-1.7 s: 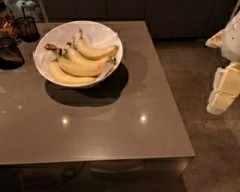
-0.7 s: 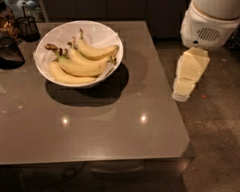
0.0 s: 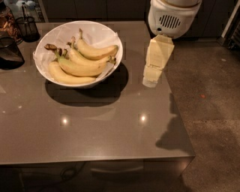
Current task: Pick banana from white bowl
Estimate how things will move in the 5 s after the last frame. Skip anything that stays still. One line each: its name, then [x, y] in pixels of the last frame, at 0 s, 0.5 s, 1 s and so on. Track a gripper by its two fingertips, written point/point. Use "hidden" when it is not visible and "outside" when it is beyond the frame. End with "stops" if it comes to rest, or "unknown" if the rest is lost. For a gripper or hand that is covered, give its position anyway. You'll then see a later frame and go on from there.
robot gripper: [149, 85]/[155, 31] [129, 84]/[136, 32] [108, 84]/[117, 33] [94, 83]/[103, 34] [90, 79]/[101, 37] [86, 73]/[97, 47] [81, 72]/[91, 51] [74, 71]/[84, 51] [71, 71]/[81, 51] [68, 73]/[78, 53] [66, 74]/[76, 55]

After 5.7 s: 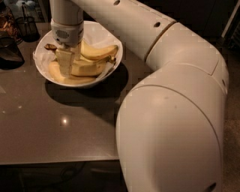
yellow banana with long stem: [78, 66] [78, 66] [79, 66] [79, 67] [78, 67] [77, 68] stops
robot gripper: [66, 76]/[76, 58] [66, 77]/[76, 58] [67, 78]/[77, 59] [67, 80]/[77, 60] [68, 81]/[77, 61] [69, 83]/[77, 62] [71, 79]/[77, 63] [73, 74]/[77, 64] [73, 74]/[77, 64] stops

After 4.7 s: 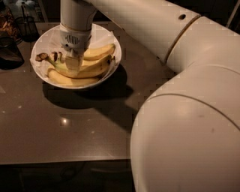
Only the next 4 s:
yellow banana with long stem: [76, 69] [76, 69] [74, 69] [73, 66] [72, 62] [66, 58] [60, 53] [60, 54] [64, 57]
robot gripper: [73, 75]/[77, 65] [73, 76]/[77, 65] [71, 74]/[75, 64] [69, 69]/[74, 60] [67, 64]/[72, 55] [62, 59]/[67, 50] [55, 54]/[61, 45] [55, 55]/[61, 46] [58, 58]/[64, 48]

